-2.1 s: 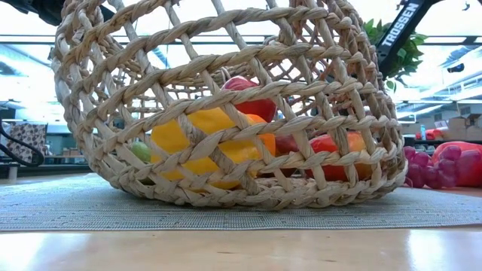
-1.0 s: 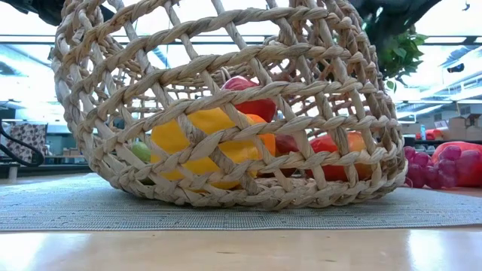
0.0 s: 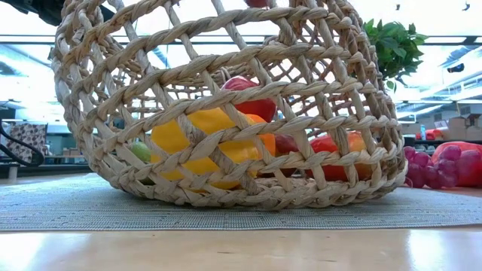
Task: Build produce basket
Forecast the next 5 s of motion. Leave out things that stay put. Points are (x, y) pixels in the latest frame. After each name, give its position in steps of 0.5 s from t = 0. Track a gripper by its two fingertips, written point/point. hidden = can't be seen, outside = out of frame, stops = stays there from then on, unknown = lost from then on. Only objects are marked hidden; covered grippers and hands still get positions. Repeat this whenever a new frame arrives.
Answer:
red-orange apple: (258, 1) hidden hidden hidden (179, 7) (179, 7) (187, 17) (195, 40) (184, 69) (178, 113) (175, 132)
right gripper: outside outside outside outside (172, 14)/(188, 1) (170, 6)/(189, 2) (181, 11)/(199, 6) (193, 30)/(208, 21) (183, 41)/(201, 47) outside outside

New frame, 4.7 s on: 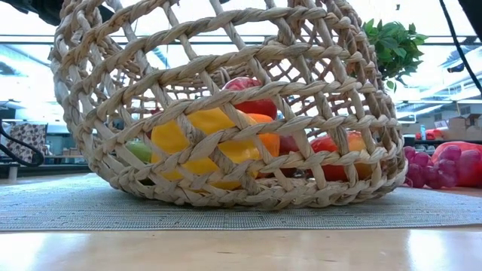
red tomato: (459, 164) (459, 164) (459, 164) (459, 164) (459, 164) (459, 164) (462, 164) (418, 139) (325, 43) hidden hidden
right gripper: outside outside outside (379, 73)/(389, 72) (409, 116)/(427, 117) (428, 141)/(452, 140) (441, 158)/(474, 157) (402, 132)/(429, 128) (312, 38)/(340, 39) outside outside

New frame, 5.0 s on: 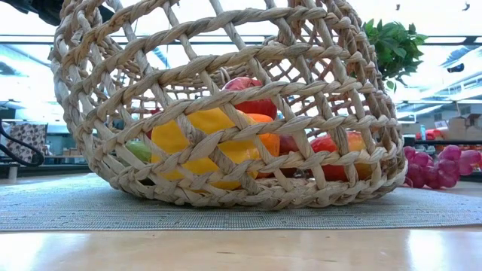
red tomato: hidden hidden (194, 0) (209, 44) (287, 92) (303, 103) (301, 104) hidden hidden hidden hidden
glossy dark red apple: (248, 103) (248, 103) (248, 103) (248, 103) (262, 122) (269, 125) (270, 124) (268, 126) (266, 129) stops
orange: (249, 144) (249, 144) (249, 144) (249, 144) (264, 141) (290, 146) (307, 150) (310, 151) (313, 151) stops
right gripper: outside outside outside (205, 33)/(235, 28) (222, 30)/(239, 32) (297, 27)/(309, 29) (358, 44)/(370, 44) (375, 86)/(392, 87) (392, 128)/(414, 130) (396, 148)/(419, 150) (390, 153)/(413, 155)

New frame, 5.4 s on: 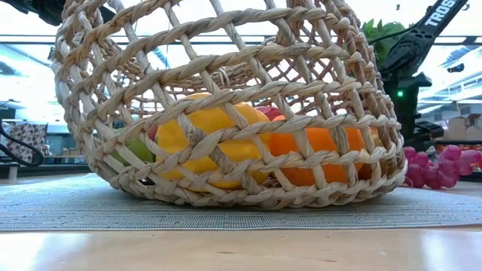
small dark red fruit: hidden hidden hidden hidden hidden (337, 100) (310, 49) (285, 8) hidden (188, 41) hidden
right gripper: (386, 157)/(408, 158) (366, 151)/(390, 153) (350, 149)/(375, 151) (341, 145)/(363, 147) (335, 124)/(357, 126) (328, 103)/(351, 106) (299, 47)/(322, 50) (275, 7)/(297, 9) outside (181, 36)/(202, 45) (188, 43)/(206, 44)

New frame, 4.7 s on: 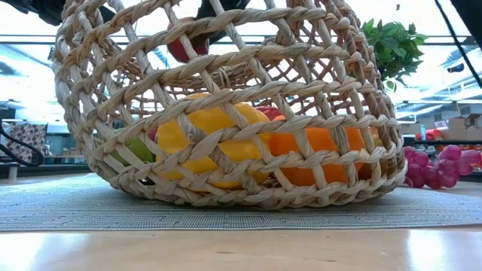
right gripper: (181, 36)/(202, 45) (193, 48)/(208, 43) outside (360, 30)/(367, 30) (436, 74)/(442, 73) outside outside outside outside (357, 39)/(390, 35) outside

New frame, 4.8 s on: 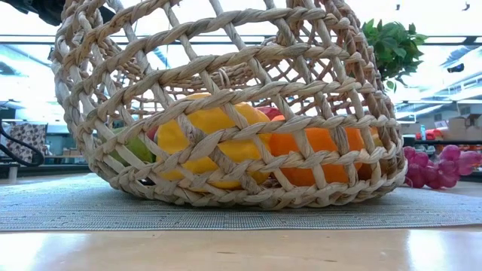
large red pomegranate: hidden hidden hidden hidden hidden hidden (209, 0) (201, 10) (167, 60) (132, 89) (119, 88)
right gripper: outside outside outside outside outside outside outside (172, 6)/(220, 8) (168, 27)/(213, 31) outside outside

